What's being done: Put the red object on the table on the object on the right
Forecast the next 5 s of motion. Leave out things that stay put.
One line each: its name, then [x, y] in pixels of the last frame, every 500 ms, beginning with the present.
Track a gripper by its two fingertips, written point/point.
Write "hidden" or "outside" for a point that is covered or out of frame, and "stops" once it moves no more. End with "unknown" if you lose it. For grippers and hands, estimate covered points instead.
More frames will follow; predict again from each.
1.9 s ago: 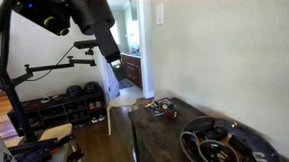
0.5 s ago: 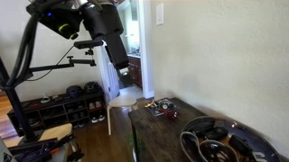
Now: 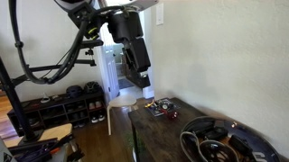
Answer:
gripper: [146, 86]/[137, 81] [163, 91]/[151, 85] [176, 93]/[162, 87] [178, 92]/[165, 87] [178, 93]/[165, 88] [179, 98]/[166, 93] [184, 103]/[172, 97] [187, 106]/[175, 99] [187, 112]/[175, 105] [186, 116]/[175, 108] [185, 117]/[175, 109]

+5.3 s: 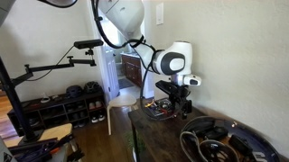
gripper: [184, 119]/[174, 110] [184, 121]/[173, 112] [183, 123]/[175, 116] [180, 120]/[177, 117] [185, 115]/[180, 111] [187, 108]/[178, 101] [181, 111]/[176, 103] [176, 118]/[174, 109] [174, 123]/[173, 113] [170, 125]/[171, 116] [169, 125]/[170, 119]

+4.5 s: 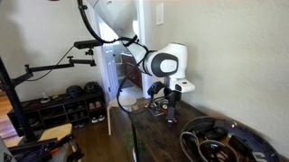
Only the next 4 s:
small red object: [171, 120] [171, 121] [172, 121] [178, 114] [184, 108] [194, 114] [203, 120] [209, 127] [211, 134]
gripper: [170, 126]/[171, 116] [169, 125]/[170, 119] [170, 124]/[170, 120] [174, 118]/[174, 114] [183, 112]/[182, 107] [194, 115]/[193, 110] [204, 123]/[203, 117] [207, 131]/[206, 125] [210, 130]/[208, 122]

